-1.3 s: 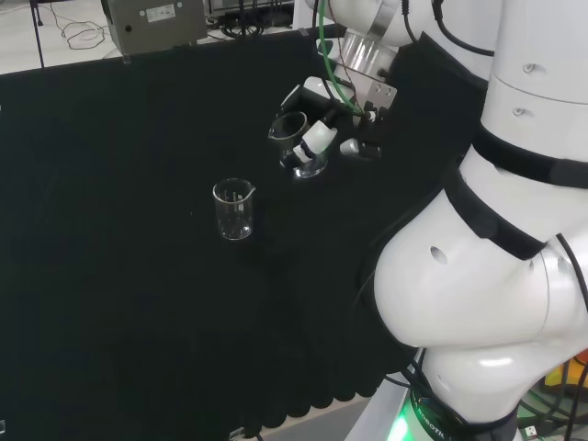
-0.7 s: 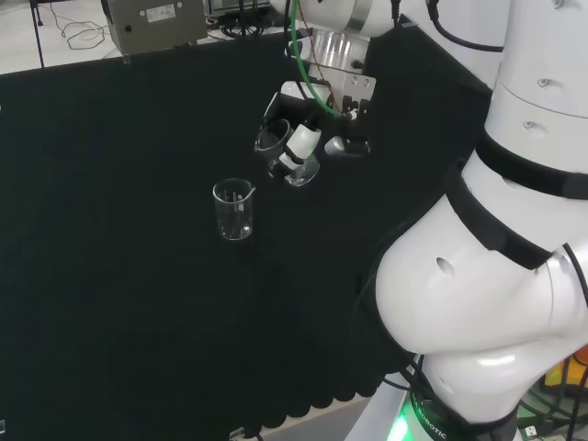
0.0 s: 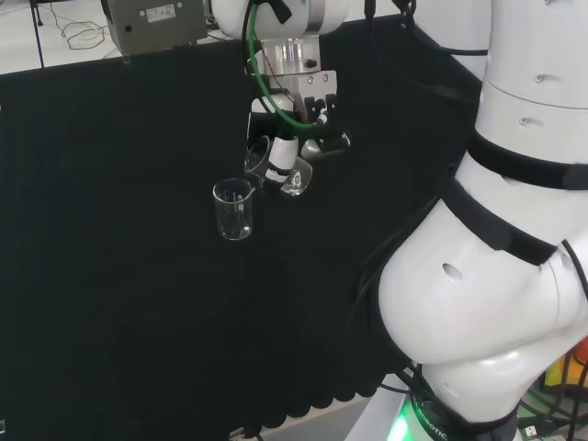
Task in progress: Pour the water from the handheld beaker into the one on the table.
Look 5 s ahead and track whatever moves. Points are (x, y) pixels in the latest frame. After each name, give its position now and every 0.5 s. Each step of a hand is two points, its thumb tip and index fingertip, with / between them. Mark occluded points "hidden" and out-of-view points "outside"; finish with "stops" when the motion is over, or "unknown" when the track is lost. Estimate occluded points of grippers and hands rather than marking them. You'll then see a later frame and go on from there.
clear glass beaker: (278, 166) (276, 168) (274, 170) (272, 168) (271, 166) (273, 164) (270, 164) (266, 165) (263, 166) stops
white and black robot hand: (270, 187)/(252, 148) (269, 189)/(249, 152) (268, 190)/(247, 155) (266, 188)/(245, 155) (265, 186)/(244, 154) (266, 186)/(246, 153) (264, 186)/(243, 153) (260, 186)/(241, 154) (256, 187)/(238, 155) (252, 188)/(235, 156) (250, 187)/(234, 156)

